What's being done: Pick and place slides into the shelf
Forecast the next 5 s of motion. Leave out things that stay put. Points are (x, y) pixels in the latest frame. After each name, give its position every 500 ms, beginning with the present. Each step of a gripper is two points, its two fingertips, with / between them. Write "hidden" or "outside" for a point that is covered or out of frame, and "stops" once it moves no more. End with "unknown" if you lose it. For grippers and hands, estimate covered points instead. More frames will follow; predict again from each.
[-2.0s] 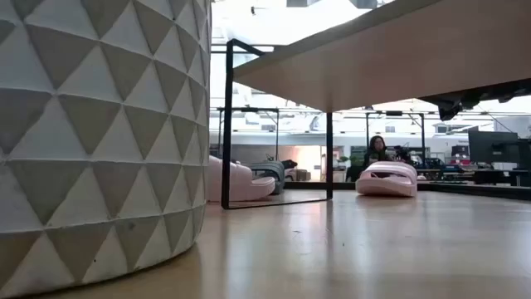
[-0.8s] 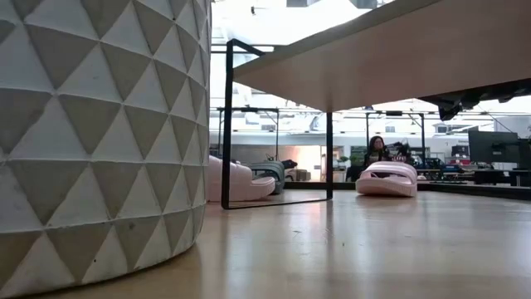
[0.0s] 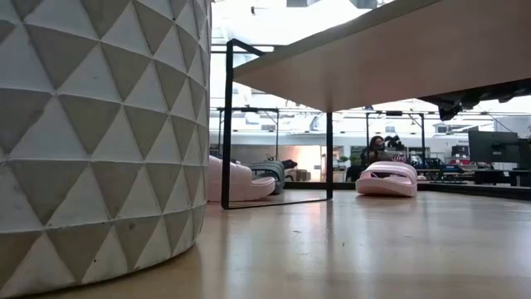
black robot gripper: (442, 120)/(449, 119) (442, 120)/(449, 119) (442, 120)/(449, 119) (442, 123)/(450, 122) (449, 130)/(457, 127) (441, 105)/(449, 103) outside outside outside outside (398, 119)/(390, 109)

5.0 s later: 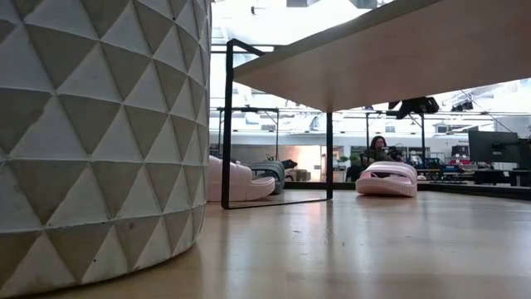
pink slide sandal: (387, 179) (387, 179) (387, 179) (387, 179) (387, 179) (387, 179) (387, 179) (387, 179) (388, 174) (390, 167) (391, 160)
black robot gripper: (398, 119)/(390, 109) (397, 125)/(388, 115) (397, 138)/(392, 126) (399, 153)/(394, 142) (396, 154)/(392, 144) (397, 163)/(392, 153) (397, 171)/(392, 163) (397, 172)/(392, 166) (397, 165)/(393, 160) (398, 157)/(394, 152) (398, 149)/(395, 144)

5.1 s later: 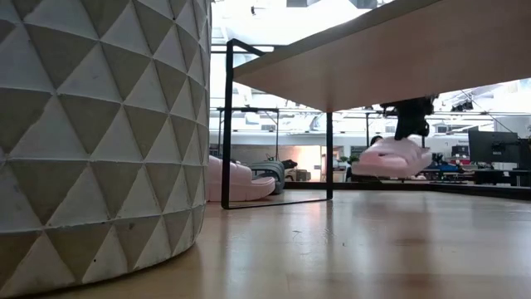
pink slide sandal: (392, 159) (394, 125) (407, 91) hidden hidden hidden hidden hidden (419, 17) (401, 11) (396, 13)
black robot gripper: (398, 147)/(395, 142) (398, 112)/(395, 108) outside outside outside outside outside outside outside outside outside

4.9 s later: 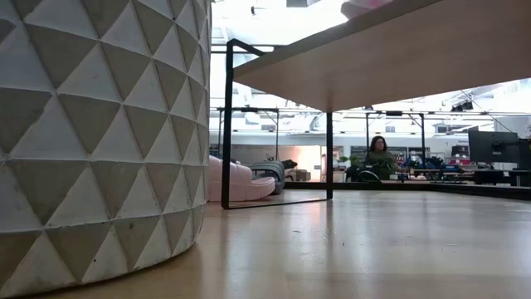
pink slide sandal: (398, 13) (385, 14) (386, 3) (419, 3) hidden hidden hidden hidden hidden hidden hidden

